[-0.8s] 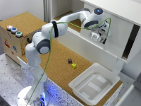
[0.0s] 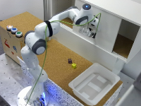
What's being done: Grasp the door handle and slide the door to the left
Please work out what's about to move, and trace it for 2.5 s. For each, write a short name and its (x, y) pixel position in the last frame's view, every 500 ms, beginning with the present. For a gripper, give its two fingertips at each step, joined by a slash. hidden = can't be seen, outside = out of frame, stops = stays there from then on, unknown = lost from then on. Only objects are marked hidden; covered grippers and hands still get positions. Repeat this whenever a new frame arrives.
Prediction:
white sliding cabinet door: (95, 25) (89, 22) (84, 20) (79, 17) (74, 15) (71, 13)
gripper: (92, 29)/(89, 28) (85, 26)/(83, 25) (81, 24)/(78, 23) (76, 22)/(74, 21) (71, 19)/(69, 18) (67, 20)/(65, 19)

